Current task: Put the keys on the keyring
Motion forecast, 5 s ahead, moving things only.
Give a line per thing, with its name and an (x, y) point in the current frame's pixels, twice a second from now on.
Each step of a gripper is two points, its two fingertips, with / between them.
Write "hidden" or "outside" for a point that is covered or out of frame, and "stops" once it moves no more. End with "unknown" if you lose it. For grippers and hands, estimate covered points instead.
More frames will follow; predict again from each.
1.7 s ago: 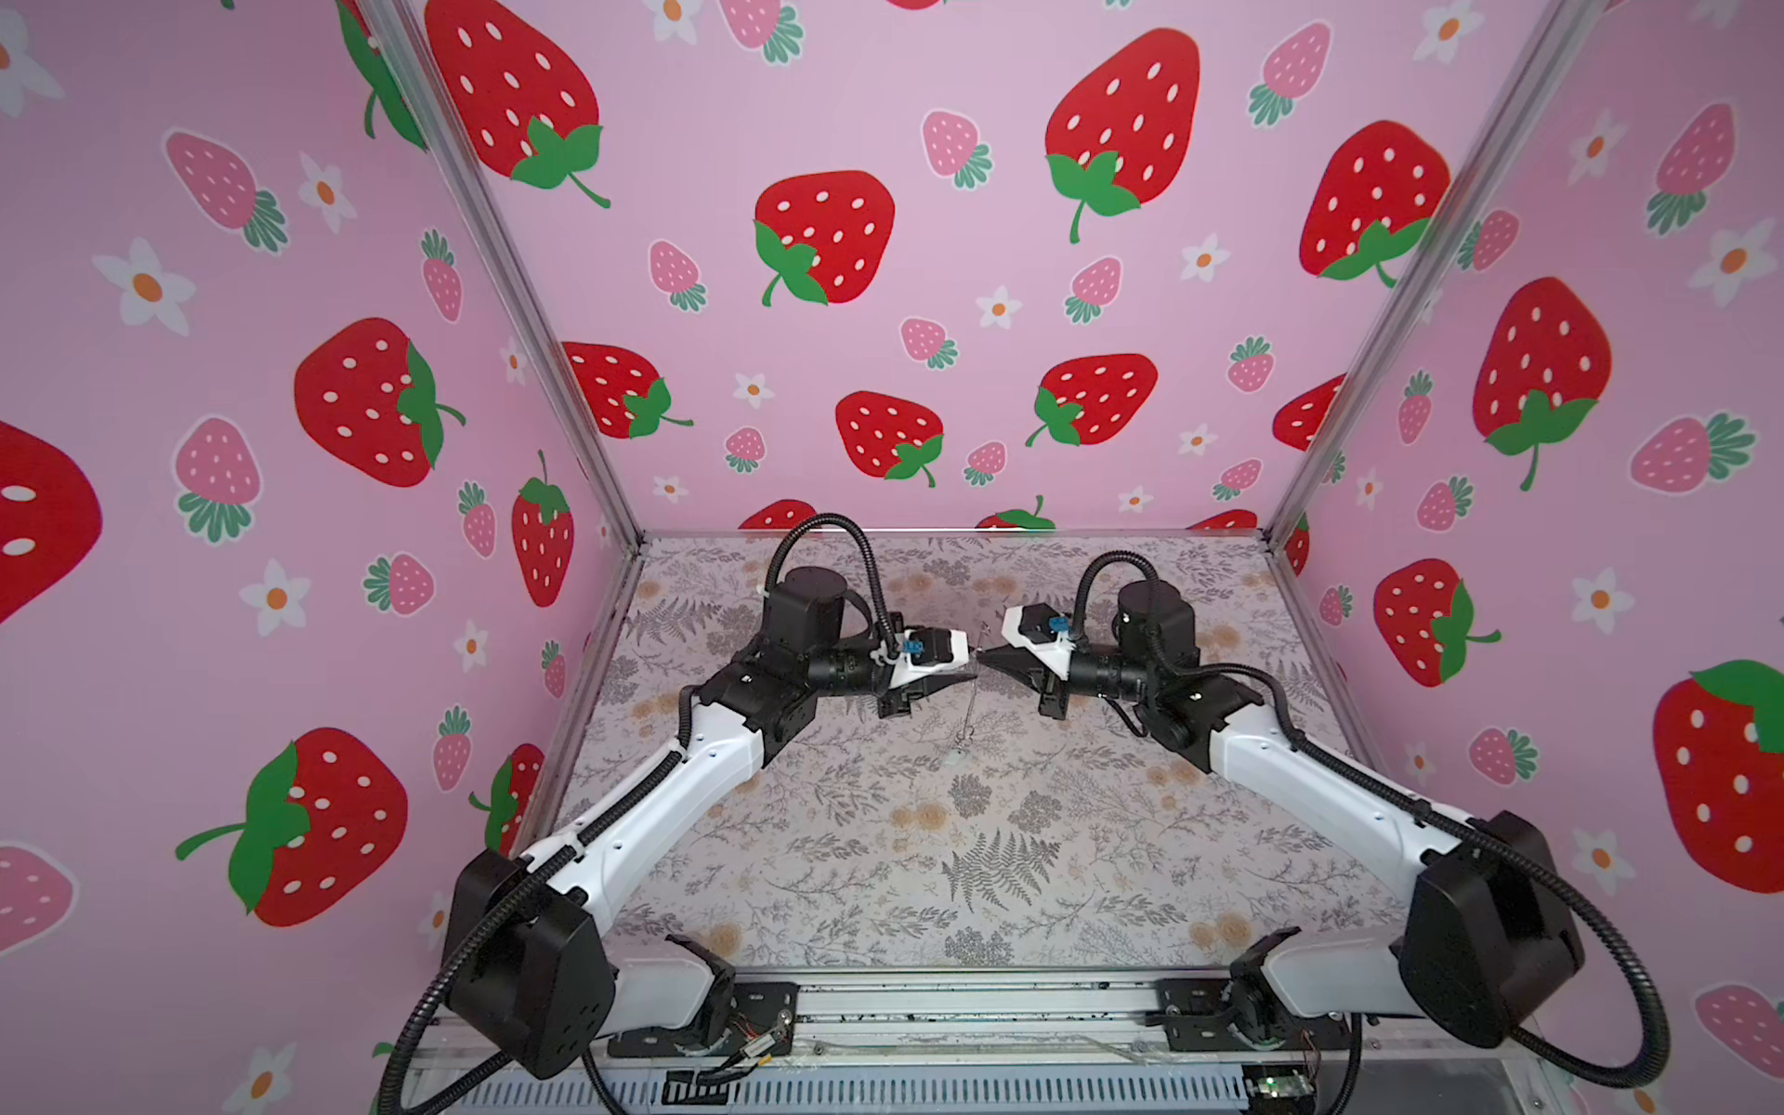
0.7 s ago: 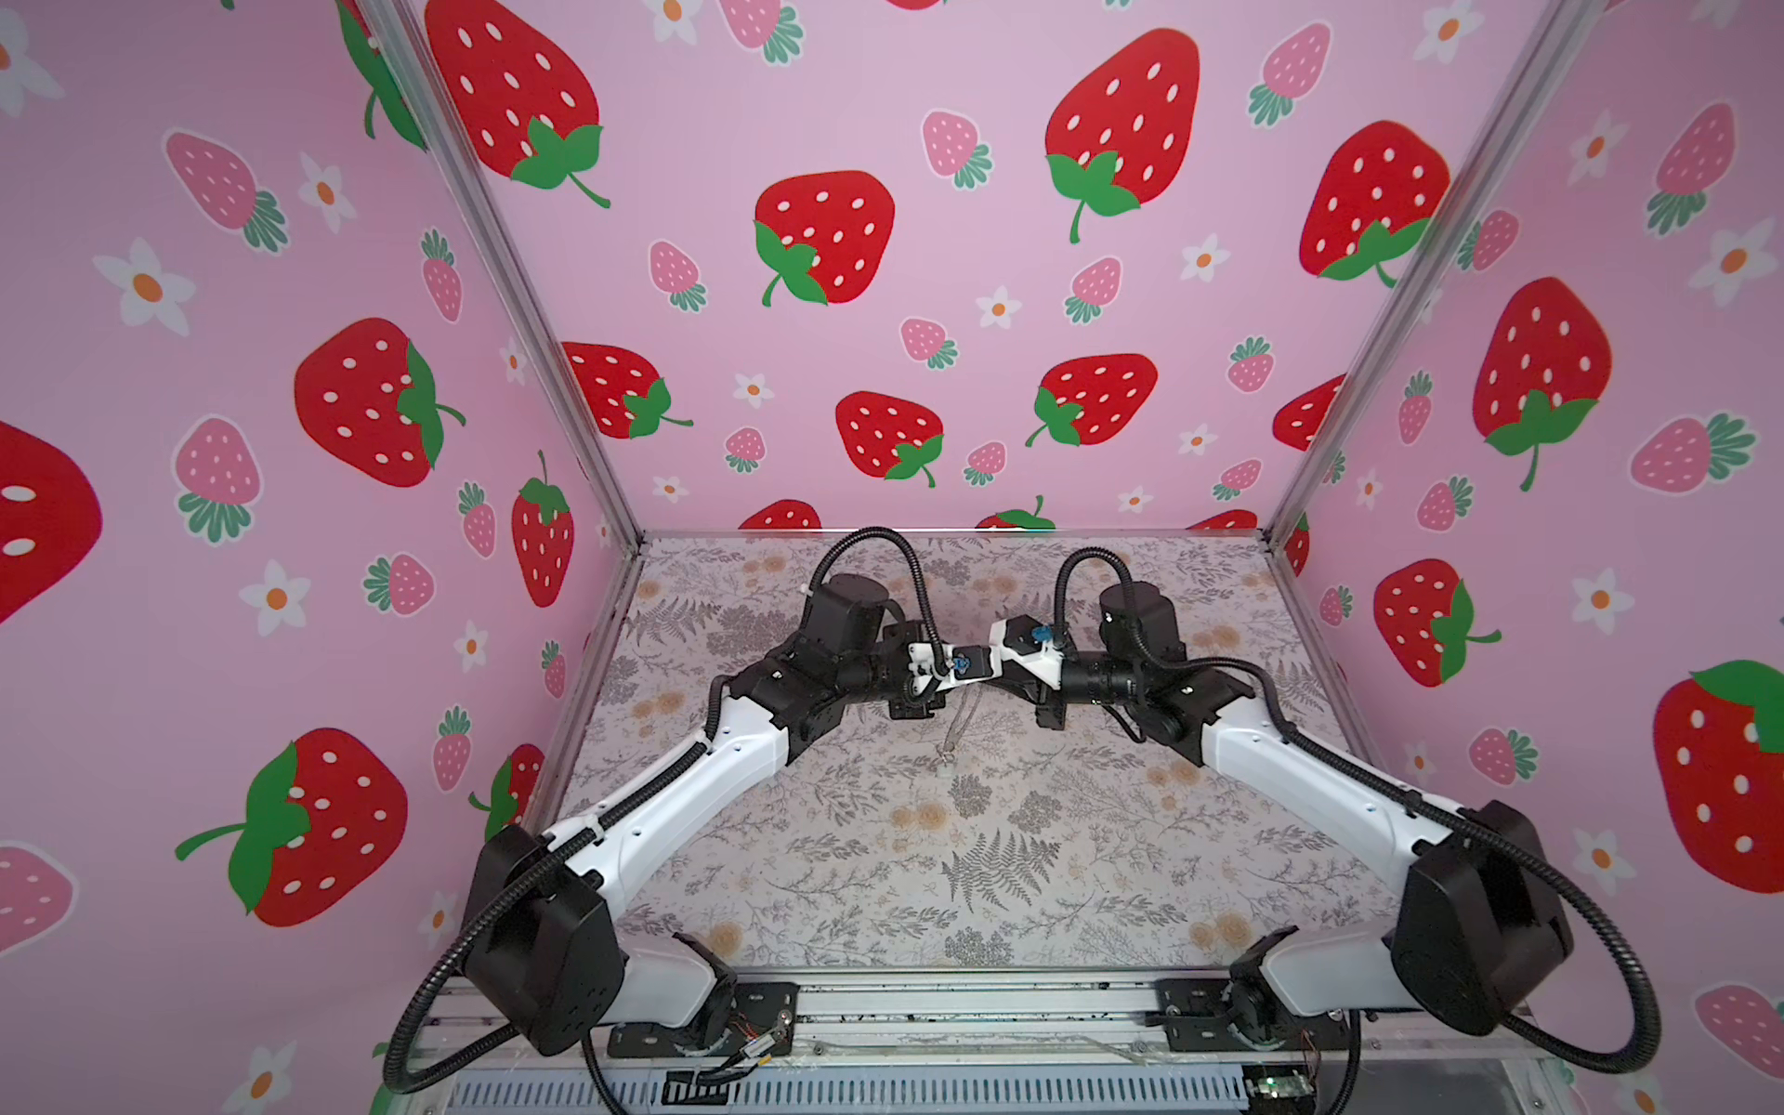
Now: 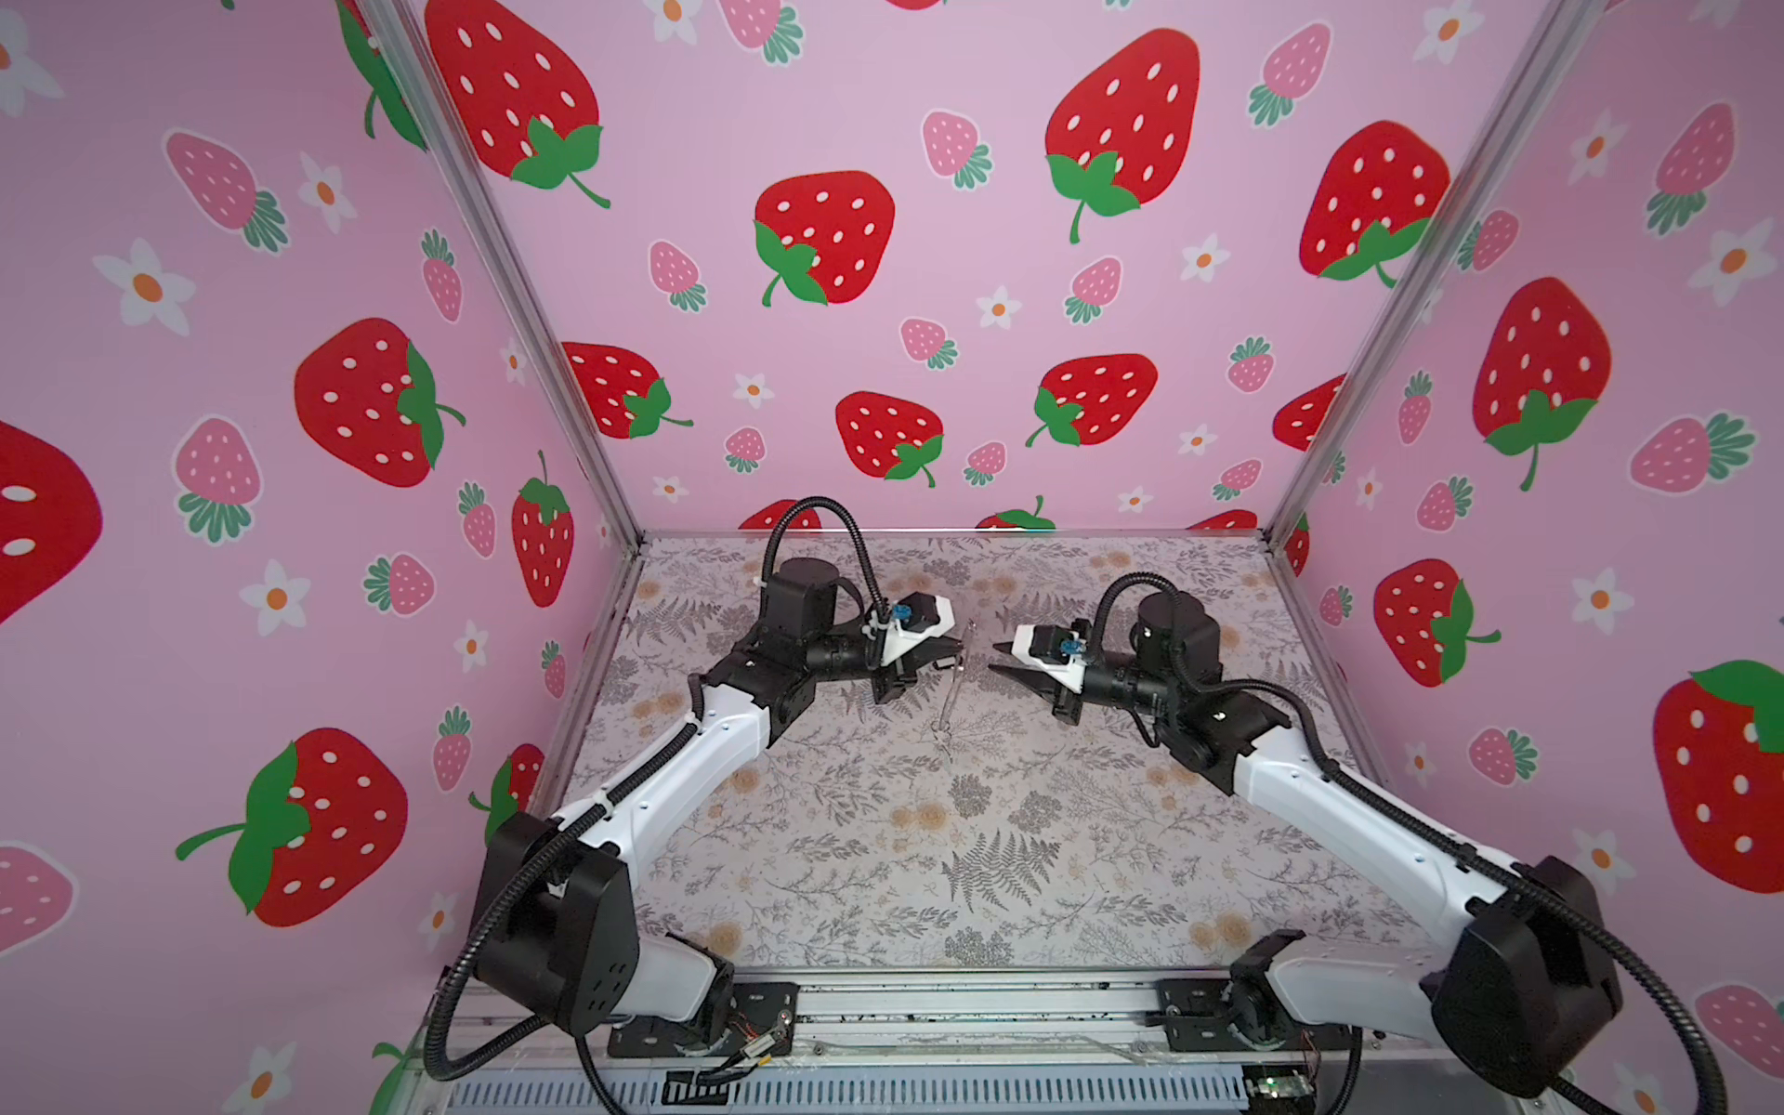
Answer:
robot's left gripper: (960, 646)/(961, 646) (973, 631)/(973, 632) (976, 636)/(976, 637) (977, 640)/(977, 640) (961, 626)/(964, 653) (951, 628)/(954, 654) (958, 637)/(959, 657) (960, 650)/(961, 656) (953, 635)/(953, 635) (955, 599)/(955, 599) (962, 602)/(962, 602)
robot's right gripper: (991, 665)/(996, 648) (986, 659)/(991, 641) (979, 649)/(983, 633) (977, 646)/(979, 640) (972, 642)/(972, 641) (969, 651)/(969, 650) (966, 658)/(966, 657) (962, 663)/(962, 663) (979, 654)/(986, 631) (976, 638)/(987, 614) (966, 626)/(973, 608)

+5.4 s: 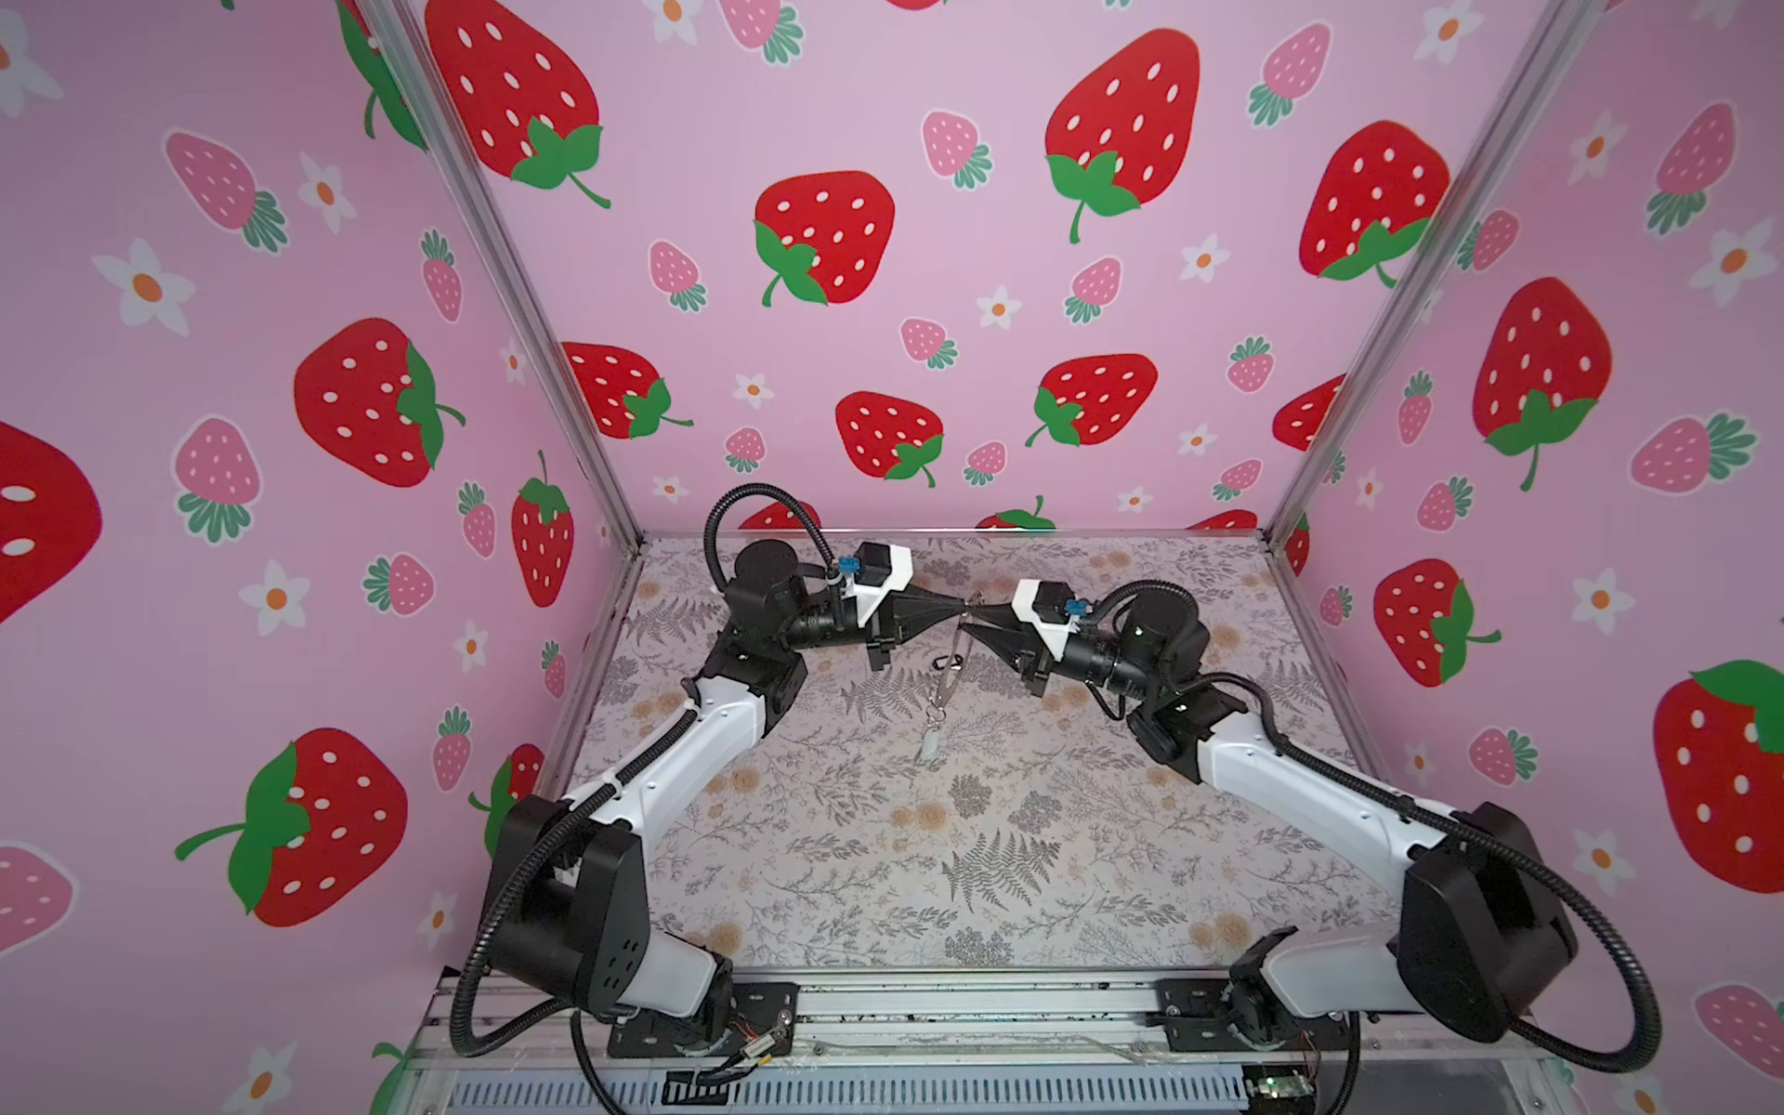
robot's left gripper: (963, 605)/(963, 605) (963, 609)/(963, 609) (957, 605)/(961, 631) (952, 615)/(957, 647) (950, 624)/(953, 649) (953, 633)/(954, 649) (957, 640)/(957, 641) (957, 630)/(959, 652) (956, 634)/(957, 641) stops
robot's right gripper: (962, 625)/(968, 611) (964, 620)/(964, 619) (960, 628)/(960, 628) (961, 641)/(961, 640) (959, 649)/(959, 648) (957, 650)/(958, 649) (960, 646)/(960, 645) stops

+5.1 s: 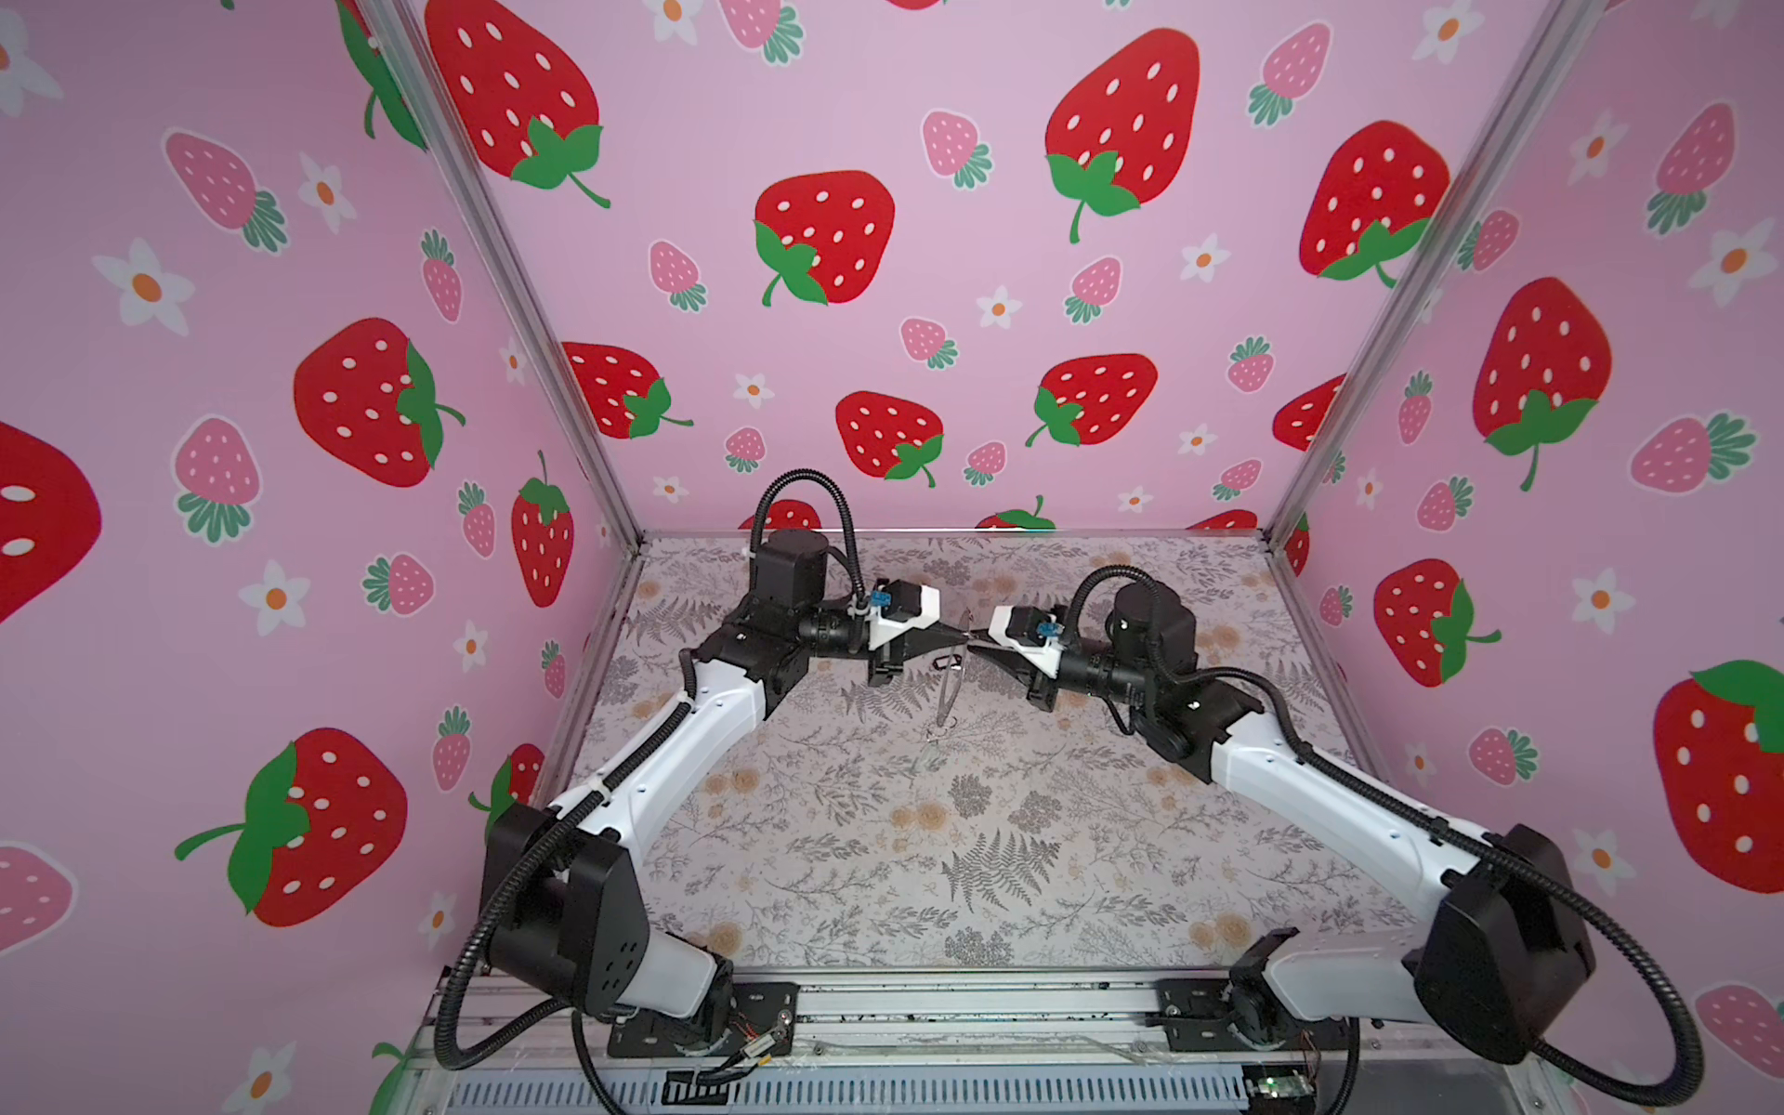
large metal keyring: (953, 680) (959, 681) (964, 683) (973, 686) (981, 683) (1000, 671) stops
key with pale green tag: (939, 744) (947, 756) (956, 769) (973, 764) (981, 761) (991, 748) (1009, 739) (1004, 742) (994, 745) (1003, 751) (1011, 757)
robot's left gripper: (966, 638)/(966, 638) (966, 641)/(966, 642) (965, 645)/(965, 645) (962, 626)/(964, 656) (916, 584)/(940, 627) (915, 628)/(937, 639) (921, 654)/(936, 659) (925, 658)/(939, 664) stops
robot's right gripper: (967, 648)/(971, 636) (968, 646)/(971, 638) (968, 648)/(969, 642) (972, 651)/(972, 651) (986, 652)/(986, 651) (1020, 642)/(1021, 641) stops

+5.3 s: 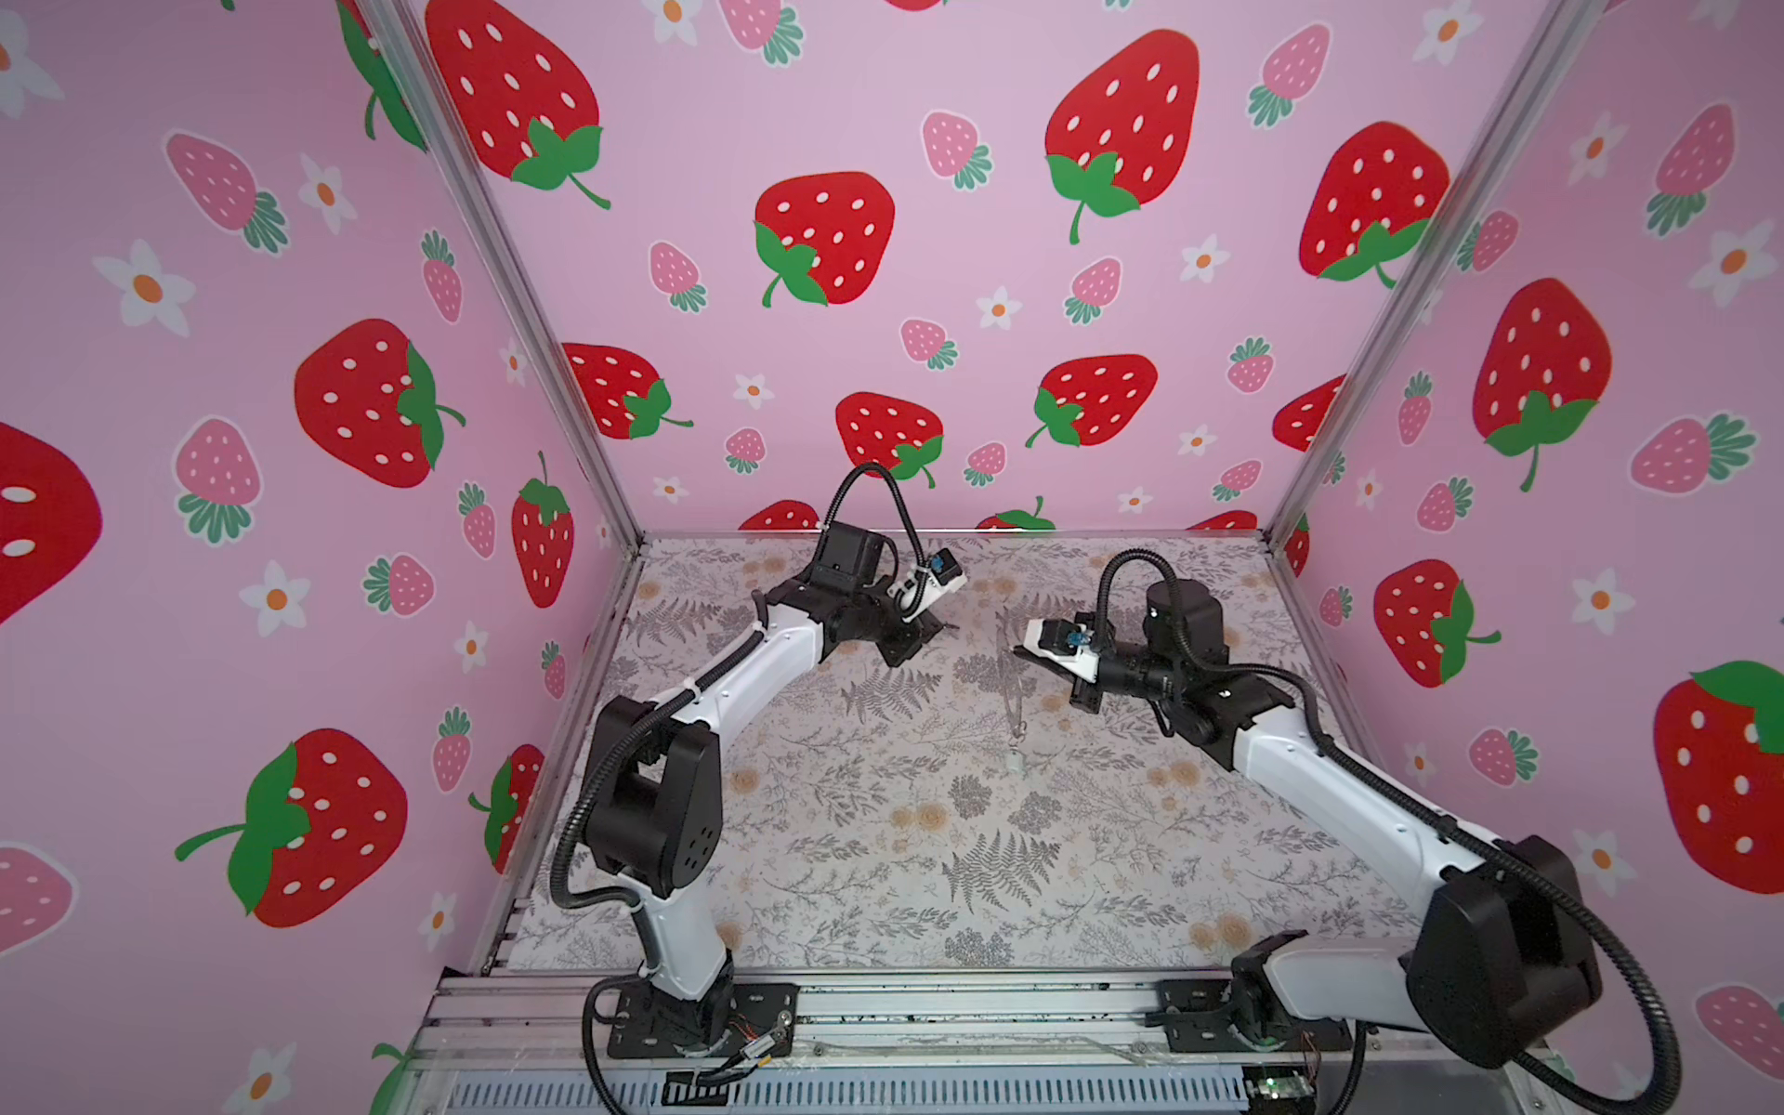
large metal keyring: (1009, 675) (995, 687) (981, 700) (977, 718) (976, 731) (978, 740) (985, 749) stops
key with pale green tag: (1017, 761) (1001, 768) (984, 775) (974, 789) (973, 801) (978, 810) (989, 822) stops
key with black tag: (945, 633) (960, 655) (976, 677) (980, 689) (983, 699) (984, 707) (987, 712) (986, 712) (985, 707) (990, 722) (990, 733)
robot's left gripper: (940, 628)/(941, 628) (947, 649)/(947, 650) (958, 655)/(958, 655) (969, 677)/(969, 677) (973, 692)/(973, 693) (974, 697)/(974, 697) (973, 702)/(973, 702) (962, 702)/(962, 703) (957, 677)/(957, 677) (969, 712)/(969, 712) (978, 725)/(978, 725)
robot's right gripper: (1017, 650)/(1017, 649) (998, 667)/(998, 666) (990, 676)/(990, 675) (981, 693)/(981, 693) (981, 703)/(981, 702) (981, 719)/(981, 719) (990, 731)/(990, 730) stops

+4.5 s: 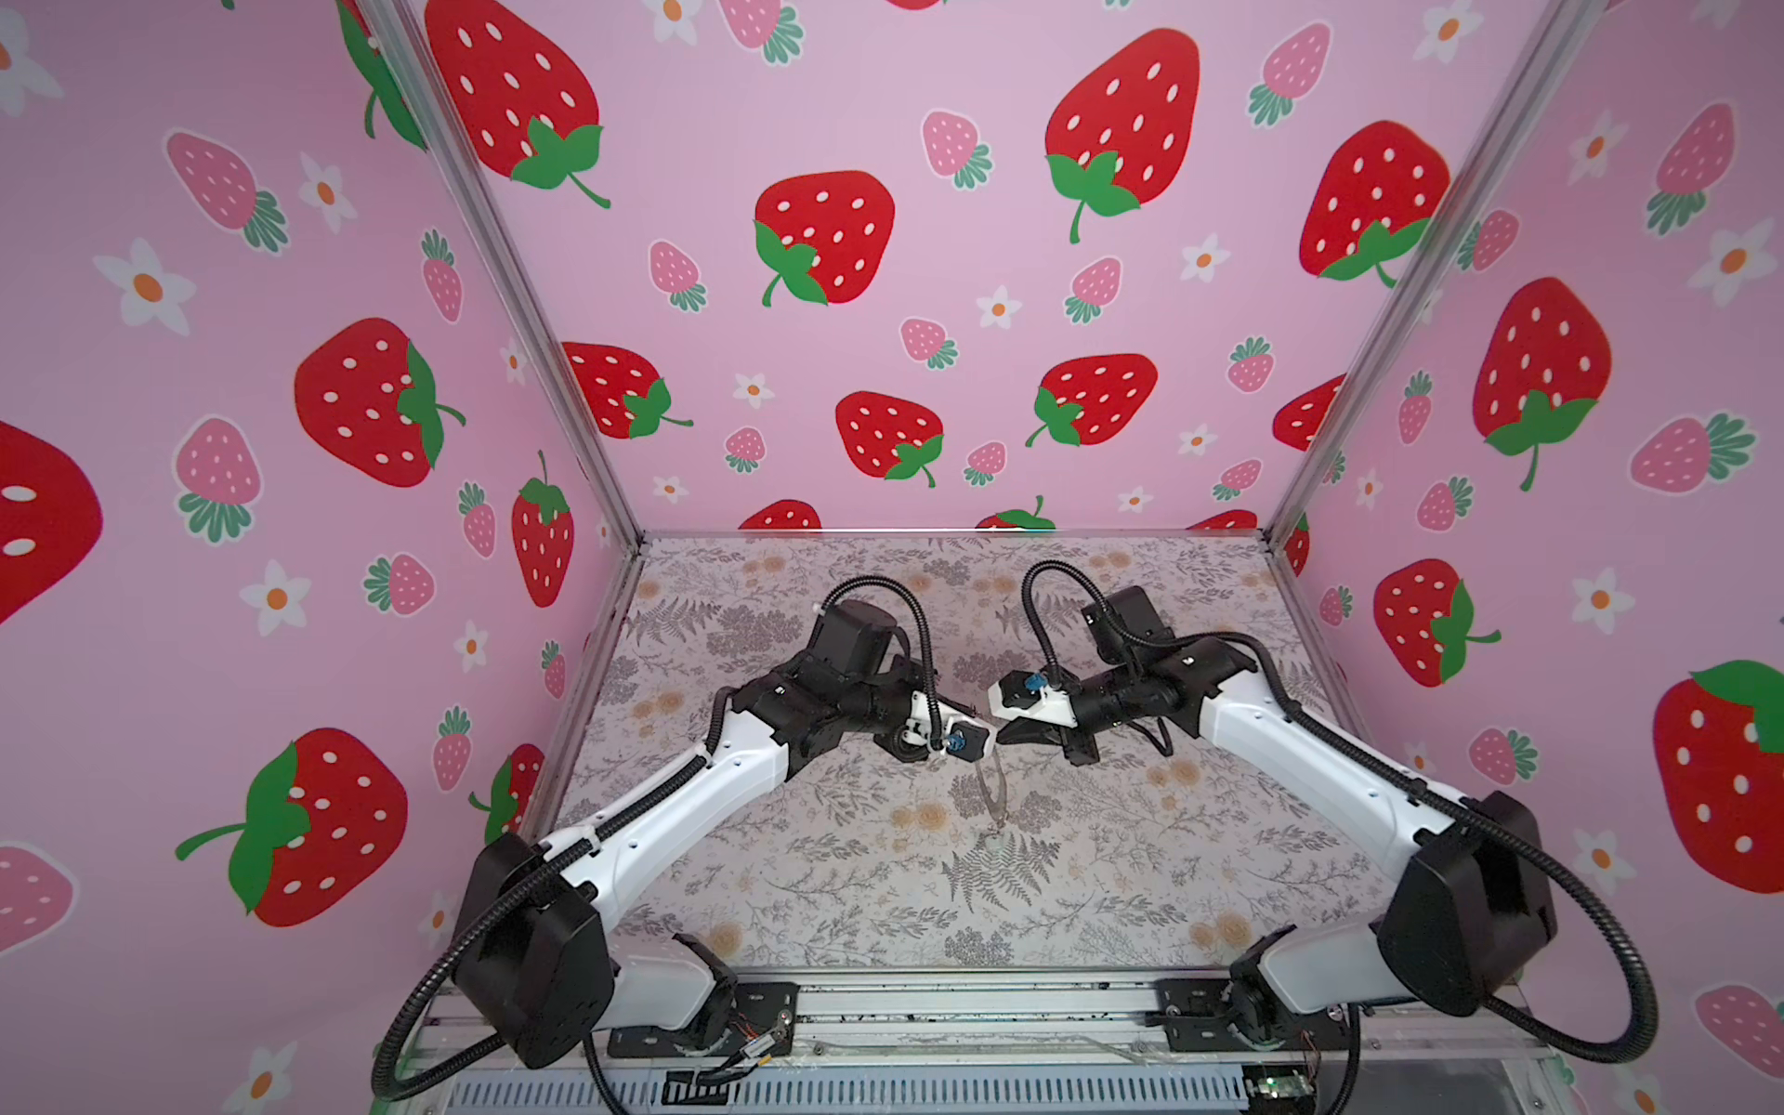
robot's right gripper: (999, 740)/(999, 740) (993, 739)/(993, 739) (993, 739)/(993, 739) (994, 737)/(994, 737) (999, 727)/(999, 726) (1002, 720)/(1002, 719) (1010, 712)/(1010, 711) stops

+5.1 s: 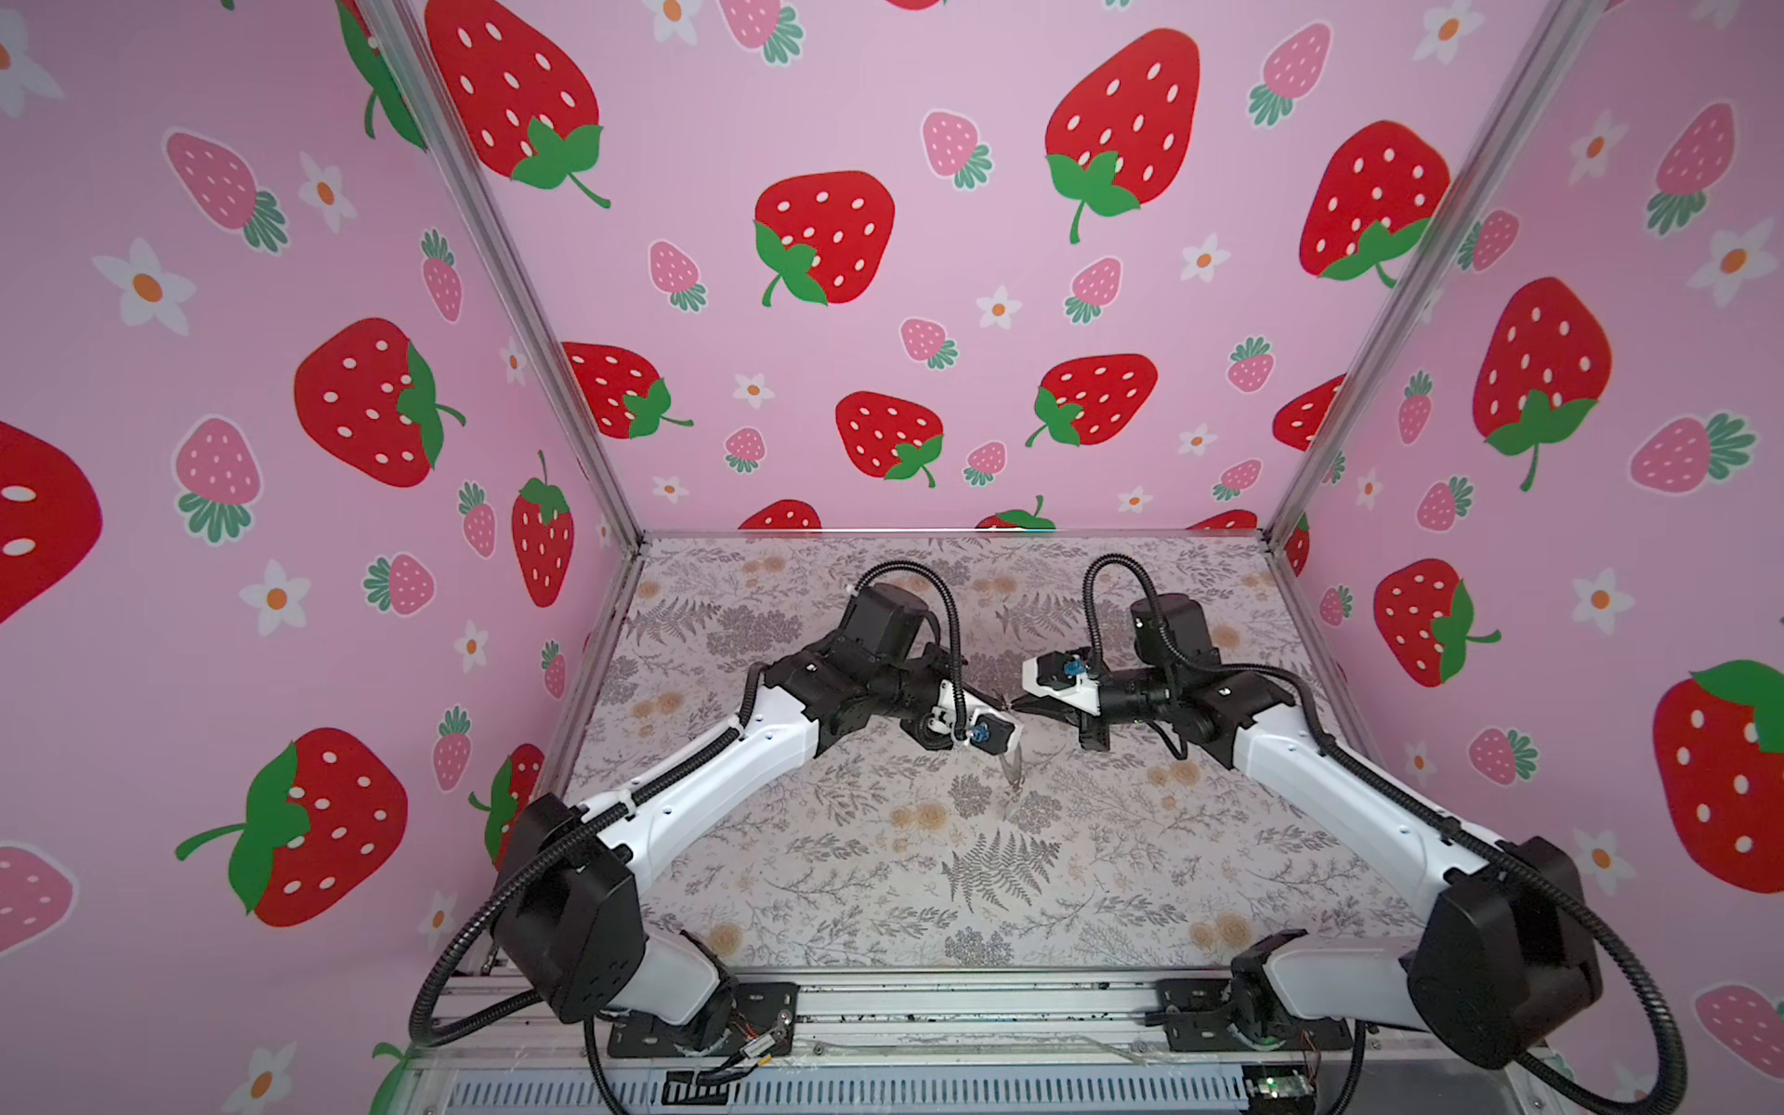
large metal keyring: (1012, 739) (1012, 737) (1012, 734) (1010, 713) (1007, 679) (1006, 672) (1004, 672) (1001, 672) (994, 675) stops
key with pale green tag: (1015, 808) (1010, 807) (1007, 804) (1010, 784) (1016, 753) (1023, 745) (1011, 751) (1005, 748) (993, 747) (978, 753) (978, 753)
key with black tag: (1003, 705) (1006, 701) (1010, 694) (1012, 685) (1012, 674) (1001, 650) (1003, 654) (1001, 655) (992, 655) stops
robot's left gripper: (998, 708)/(998, 708) (1001, 706)/(1001, 706) (999, 714)/(999, 715) (1002, 700)/(1002, 700) (968, 647)/(973, 683) (976, 626)/(981, 650) (996, 629)/(999, 650) (1003, 633)/(1004, 639) (1001, 627)/(1001, 628) (991, 641)/(991, 642) (988, 645)/(989, 646)
robot's right gripper: (1015, 703)/(1015, 703) (1019, 702)/(1019, 701) (1022, 708)/(1022, 708) (1025, 695)/(1025, 694) (1023, 651)/(1024, 650) (1019, 633)/(1019, 632) (1013, 634)/(1013, 633) (1010, 634)/(1010, 634) (1013, 637)/(1019, 619) (993, 645)/(998, 629) (990, 645)/(992, 637)

